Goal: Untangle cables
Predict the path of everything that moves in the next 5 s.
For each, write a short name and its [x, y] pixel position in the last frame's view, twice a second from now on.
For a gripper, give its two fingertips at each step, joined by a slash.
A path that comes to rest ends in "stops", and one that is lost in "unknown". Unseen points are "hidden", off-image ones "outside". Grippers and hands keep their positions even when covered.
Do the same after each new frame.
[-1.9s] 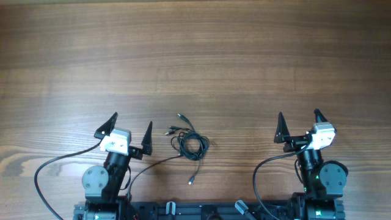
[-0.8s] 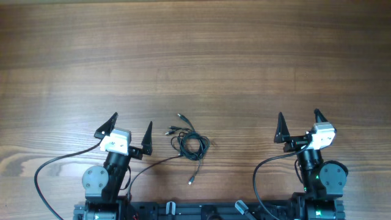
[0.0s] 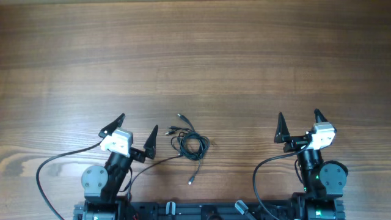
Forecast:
black tangled cable bundle: [190, 145] [190, 145] [190, 145] [190, 145] [190, 145] [190, 145] [190, 145] [190, 145] [191, 145] [197, 143] [193, 114]
robot's left gripper: [125, 114]/[156, 125] [128, 108]/[156, 112] [161, 113]/[186, 123] [161, 134]/[188, 135] [172, 141]/[201, 138] [163, 151]/[188, 140] [170, 147]/[189, 142] [173, 124]/[198, 140] [177, 125]/[196, 144] [192, 133]/[194, 134] [182, 94]/[183, 94]

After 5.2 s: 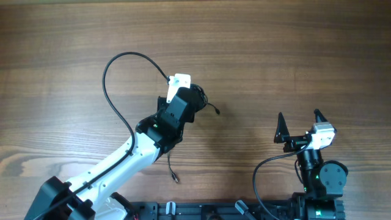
black tangled cable bundle: [192, 103] [194, 94] [193, 89] [213, 88] [244, 100] [247, 102] [244, 98] [249, 103] [243, 96] [235, 91] [239, 103]
robot's left gripper: [180, 94]/[180, 95] [179, 84]/[179, 84] [178, 81]/[178, 81] [206, 75]/[206, 75] [241, 87]/[241, 87] [244, 90]/[244, 90] [241, 85]/[241, 85] [248, 92]/[248, 92] [238, 78]/[238, 78] [216, 67]/[217, 68] [220, 81]/[220, 81]
robot's right gripper: [280, 113]/[314, 110] [268, 119]/[296, 107] [248, 113]/[264, 90] [250, 125]/[254, 101] [251, 121]/[252, 109] [251, 118]/[252, 111] [253, 109]/[255, 101] [252, 115]/[252, 114] [253, 93]/[253, 93] [253, 107]/[259, 91] [262, 105]/[272, 90]

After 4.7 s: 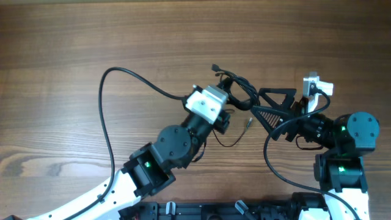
black tangled cable bundle: [238, 96] [239, 108] [244, 111] [236, 111] [249, 120] [253, 121] [261, 122] [256, 125] [251, 128] [247, 131] [243, 134]
robot's left gripper: [230, 80]/[230, 80] [231, 89]/[231, 89] [237, 93]/[237, 93] [227, 96]/[227, 96] [242, 103]/[243, 103] [251, 104]/[251, 104] [256, 111]/[256, 112] [252, 118]/[252, 118] [245, 123]/[245, 123] [223, 119]/[223, 119] [237, 132]/[245, 135]
robot's right gripper: [253, 108]/[260, 91] [260, 121]/[267, 93] [259, 127]/[264, 98] [260, 114]/[268, 94] [260, 124]/[266, 95] [260, 131]/[264, 99] [263, 114]/[271, 89] [266, 94]/[281, 83] [269, 93]/[288, 90] [279, 91]/[301, 96] [281, 92]/[303, 99]

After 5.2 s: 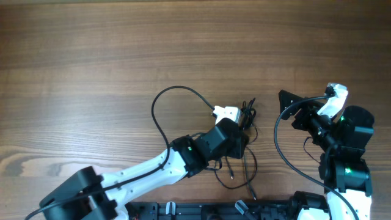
black tangled cable bundle: [243, 134] [243, 134] [243, 133] [247, 121] [247, 114] [236, 121] [238, 117] [232, 106] [231, 103] [238, 107] [247, 116]
robot's left gripper: [240, 137]/[248, 139] [233, 132]/[244, 132] [233, 128]/[241, 128] [230, 111]/[230, 111] [229, 94]/[229, 94] [225, 110]/[225, 110] [231, 109]/[231, 109] [222, 100]/[222, 100] [216, 93]/[216, 93] [226, 99]/[226, 100] [236, 110]/[236, 110]
robot's right gripper: [281, 92]/[303, 99] [281, 92]/[303, 99] [281, 92]/[304, 99] [281, 93]/[303, 100] [261, 108]/[284, 95] [256, 123]/[264, 102] [266, 102]/[266, 102] [276, 100]/[280, 101] [262, 105]/[278, 92] [258, 111]/[274, 94] [268, 94]/[286, 86]

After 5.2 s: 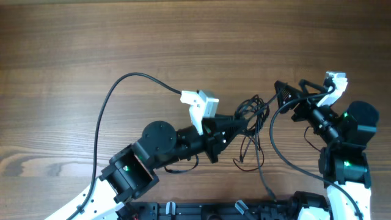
black tangled cable bundle: [252, 122] [245, 122] [238, 121] [233, 117] [228, 111] [233, 110] [236, 122] [238, 124] [242, 129] [250, 135] [257, 141]
robot's left gripper: [246, 121]/[246, 121] [233, 134]/[233, 134] [218, 124]/[218, 124] [208, 128]/[209, 128] [216, 108]/[216, 108] [227, 114]/[227, 114] [231, 124]/[231, 124] [233, 119]/[233, 119] [236, 113]/[236, 113] [249, 135]/[249, 135] [250, 137]/[250, 138]
robot's right gripper: [277, 82]/[300, 81] [294, 75]/[322, 80] [303, 72]/[333, 81] [309, 54]/[343, 57] [267, 88]/[279, 85] [260, 106]/[268, 88] [260, 106]/[272, 81] [258, 116]/[266, 90] [258, 122]/[263, 94] [261, 103]/[271, 83] [259, 107]/[268, 86]

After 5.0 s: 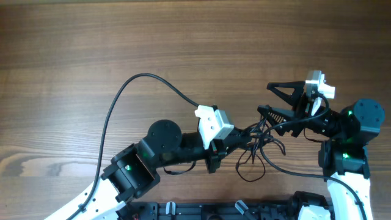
black tangled cable bundle: [257, 141] [243, 128] [250, 133] [259, 139] [241, 131] [206, 112] [189, 108] [214, 112] [220, 109] [240, 112] [255, 114]
robot's left gripper: [250, 137]/[250, 138] [235, 124]/[235, 124] [247, 125]/[247, 125] [254, 143]/[254, 143] [230, 134]/[230, 134] [189, 107]/[189, 107] [173, 102]/[173, 102] [206, 112]/[207, 112] [207, 97]/[207, 97] [242, 109]/[242, 109] [254, 105]/[254, 105]
robot's right gripper: [259, 107]/[268, 86] [258, 108]/[269, 84] [257, 115]/[266, 87] [270, 84]/[293, 77] [300, 80]/[330, 88] [313, 85]/[345, 98] [270, 95]/[298, 85] [256, 111]/[269, 86] [277, 82]/[306, 65] [252, 115]/[267, 84] [257, 105]/[257, 104]

